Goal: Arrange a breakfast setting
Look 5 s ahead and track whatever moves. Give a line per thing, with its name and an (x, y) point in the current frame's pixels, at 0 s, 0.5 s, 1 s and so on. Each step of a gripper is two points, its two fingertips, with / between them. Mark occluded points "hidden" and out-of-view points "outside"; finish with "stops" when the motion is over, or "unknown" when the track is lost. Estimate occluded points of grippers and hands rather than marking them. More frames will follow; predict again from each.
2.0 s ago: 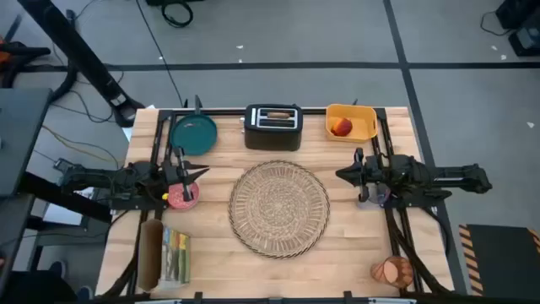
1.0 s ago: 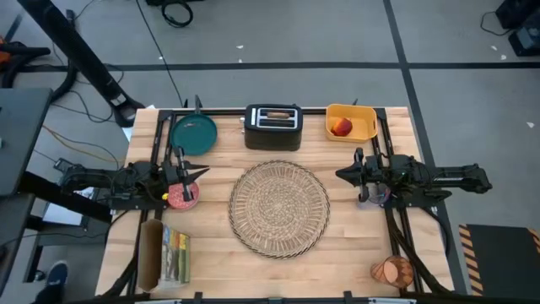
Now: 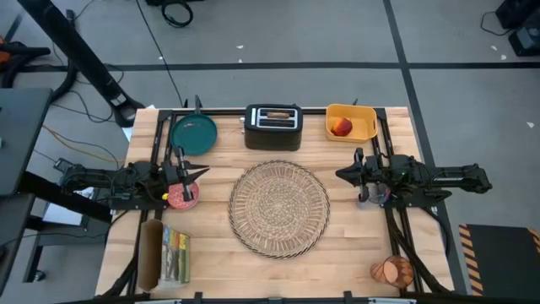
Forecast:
red patterned bowl: (183, 195) (183, 195) (183, 195) (183, 195) (183, 195) (183, 195) (183, 195) (183, 195) (182, 194) (183, 189) (201, 187)
robot's left gripper: (210, 167)/(210, 169) (210, 167)/(210, 169) (208, 165)/(208, 167) (205, 156)/(206, 158) (222, 166)/(222, 166) (213, 191)/(214, 193) (194, 191)/(201, 198) (190, 194)/(199, 199) (197, 197)/(205, 204) (198, 199)/(201, 202) (206, 201)/(207, 202)

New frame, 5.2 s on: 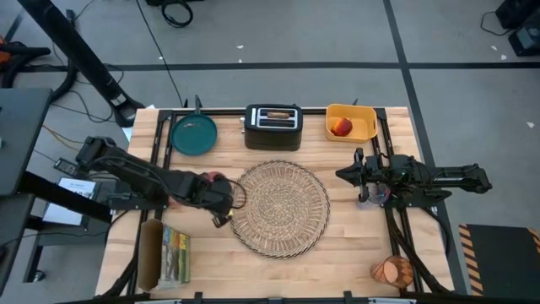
red patterned bowl: (212, 187) (261, 203) (276, 203) stops
robot's left gripper: (223, 201)/(223, 202) (257, 220)/(257, 221) (269, 217)/(268, 218) (269, 216)/(268, 217) (271, 216)/(270, 218) (272, 209)/(270, 215) (258, 217)/(256, 226) (210, 232)/(214, 239) (172, 249)/(178, 251) (161, 223)/(167, 226) (162, 235)/(171, 239)
robot's right gripper: (335, 173)/(335, 172) (335, 173)/(335, 172) (335, 173)/(335, 172) (335, 173)/(335, 172) (335, 173)/(335, 172) (335, 173)/(335, 171) (335, 173)/(335, 171) (335, 172)/(335, 171) (338, 168)/(338, 167) (346, 161)/(346, 159) (342, 161)/(342, 159)

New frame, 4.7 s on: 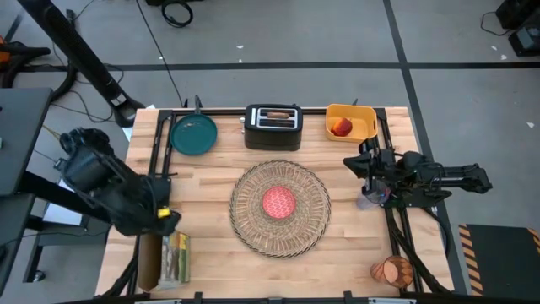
colorful cereal box: (165, 256) (164, 257) (164, 257) (165, 258) (165, 258) (165, 255) (165, 242) (185, 233) (212, 218) (219, 203) (226, 192)
robot's left gripper: (166, 229)/(173, 232) (159, 237)/(168, 240) (152, 243)/(160, 247) (153, 240)/(162, 244) (160, 242)/(169, 245) (174, 239)/(177, 243) (178, 241)/(178, 241) (190, 234)/(191, 234) (203, 216)/(203, 216) (209, 201)/(209, 201) (208, 191)/(208, 191)
robot's right gripper: (342, 160)/(342, 159) (342, 162)/(342, 158) (341, 163)/(341, 158) (339, 165)/(339, 160) (339, 165)/(339, 160) (342, 175)/(341, 170) (339, 172)/(338, 164) (332, 182)/(330, 169) (309, 186)/(308, 169) (292, 189)/(292, 170) (289, 174)/(292, 153)

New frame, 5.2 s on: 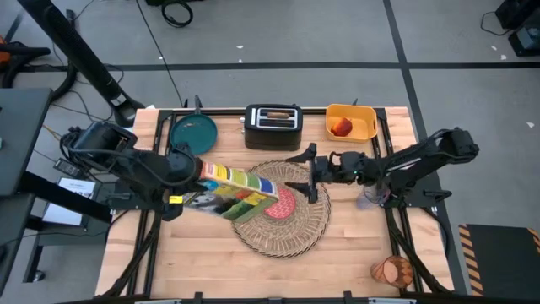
colorful cereal box: (229, 188) (230, 177) (234, 174) (241, 170) (245, 166) (245, 167) (248, 169) (268, 171) (290, 168) (307, 171) (317, 178)
robot's left gripper: (208, 187)/(208, 187) (209, 177)/(209, 177) (211, 174)/(211, 174) (212, 171)/(212, 171) (217, 166)/(217, 166) (218, 163)/(217, 165) (207, 163)/(207, 171) (194, 168)/(193, 176) (202, 174)/(202, 181) (215, 194)/(215, 200) (227, 217)/(227, 223)
robot's right gripper: (283, 183)/(284, 161) (279, 190)/(277, 166) (271, 190)/(267, 166) (277, 190)/(270, 166) (273, 182)/(269, 162) (272, 179)/(269, 164) (276, 180)/(273, 169) (300, 175)/(298, 164) (319, 171)/(316, 161) (337, 176)/(333, 165) (344, 179)/(340, 169)

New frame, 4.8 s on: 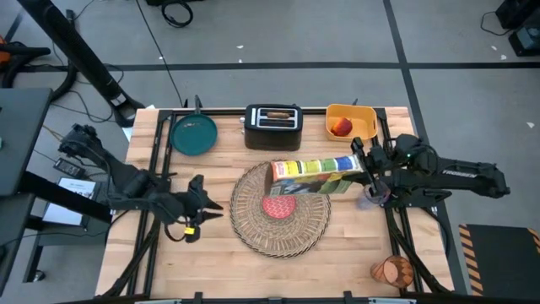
robot's left gripper: (223, 209)/(223, 215) (232, 222)/(231, 228) (234, 224)/(234, 230) stops

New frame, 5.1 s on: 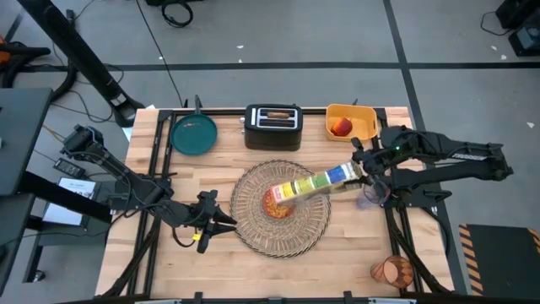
colorful cereal box: (318, 184) (314, 186) (310, 188) (308, 190) (314, 191) (316, 188) (315, 185) (308, 193) (316, 191) (305, 193) (307, 189)
robot's right gripper: (343, 185)/(338, 175) (340, 188)/(335, 178) (331, 188)/(327, 178) (333, 188)/(328, 178) (340, 191)/(335, 181) (342, 189)/(337, 179) (341, 185)/(337, 175) (333, 193)/(328, 183) (343, 191)/(337, 181) (330, 193)/(325, 183) (332, 188)/(328, 178)

